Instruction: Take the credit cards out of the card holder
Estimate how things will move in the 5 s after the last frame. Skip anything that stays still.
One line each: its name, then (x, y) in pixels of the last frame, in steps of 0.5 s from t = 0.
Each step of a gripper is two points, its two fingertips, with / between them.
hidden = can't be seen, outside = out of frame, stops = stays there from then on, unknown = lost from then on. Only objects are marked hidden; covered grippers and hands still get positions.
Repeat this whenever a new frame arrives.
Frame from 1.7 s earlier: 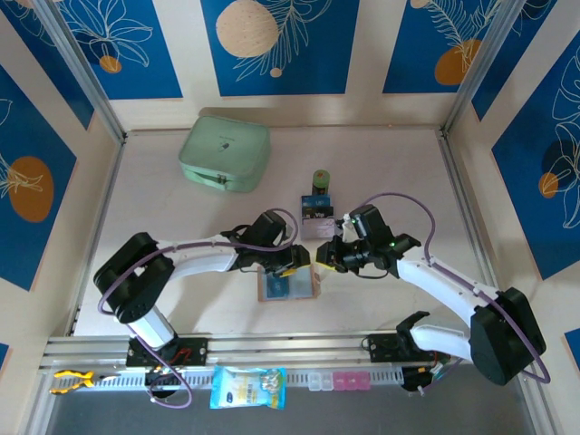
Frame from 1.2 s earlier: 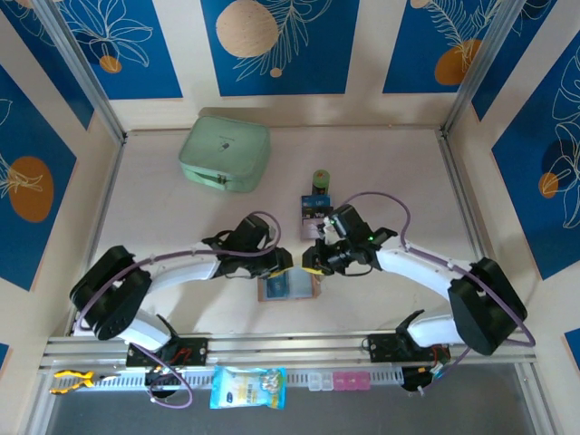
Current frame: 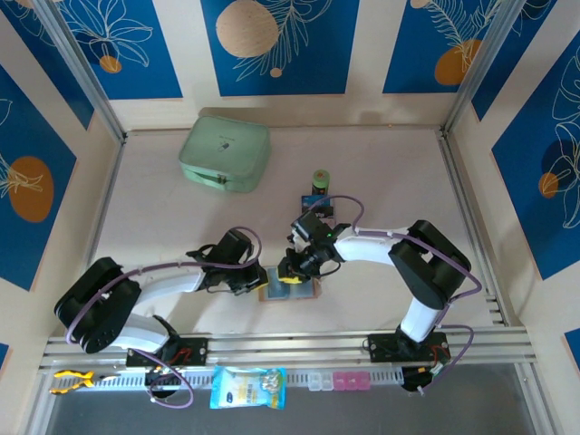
blue credit card: (278, 284) (279, 284) (280, 284) (280, 284) (280, 284) (280, 283) (280, 283) (280, 282) (281, 281) (284, 281) (292, 279)
robot's right gripper: (284, 271)/(289, 273) (284, 272)/(289, 273) (288, 273)/(294, 274) (292, 273)/(298, 274) (291, 273)/(295, 274) (293, 272)/(294, 272) (292, 272)/(294, 273) (289, 271)/(291, 272) (291, 270)/(292, 270) (294, 269)/(295, 269) (300, 269)/(301, 269)

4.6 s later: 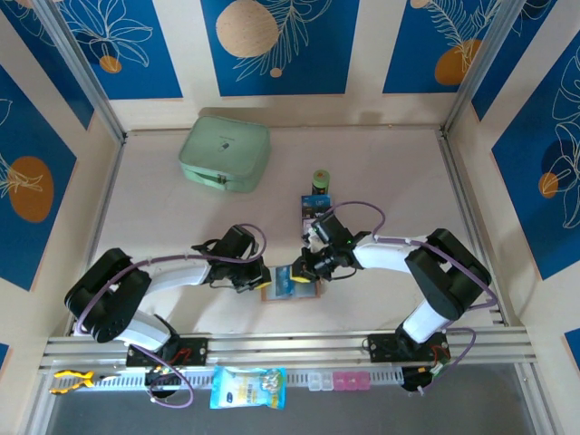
blue credit card: (285, 281) (294, 279) (301, 275) (304, 273) (305, 282) (305, 283) (308, 271) (313, 245) (319, 214) (323, 196) (321, 198)
robot's left gripper: (268, 276)/(269, 276) (267, 277)/(268, 276) (266, 277)/(267, 277) (266, 277)/(267, 276) (268, 276)/(270, 275) (273, 275)/(274, 274) (269, 276)/(270, 275) (261, 277)/(263, 276) (259, 272)/(262, 271) (254, 270)/(258, 269) (253, 270)/(257, 269)
robot's right gripper: (296, 270)/(297, 270) (302, 268)/(303, 268) (312, 266)/(313, 266) (315, 261)/(315, 261) (314, 270)/(314, 270) (313, 271)/(314, 271) (317, 262)/(317, 262) (324, 229)/(324, 229) (332, 203)/(332, 202) (334, 187)/(334, 187) (333, 193)/(334, 190)

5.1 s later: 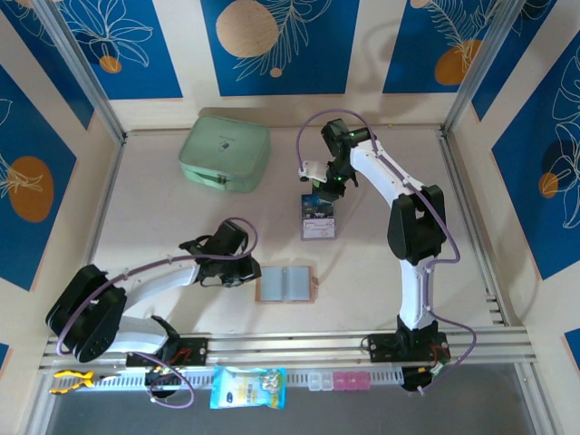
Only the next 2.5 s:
robot's left gripper: (252, 271)/(257, 269) (235, 265)/(259, 259) (199, 243)/(230, 239) (162, 219)/(195, 218) (159, 220)/(191, 219) (168, 205)/(200, 206)
robot's right gripper: (332, 194)/(334, 189) (330, 202)/(343, 176) (350, 202)/(375, 187) (370, 212)/(399, 212) (371, 199)/(401, 200) (375, 200)/(404, 202)

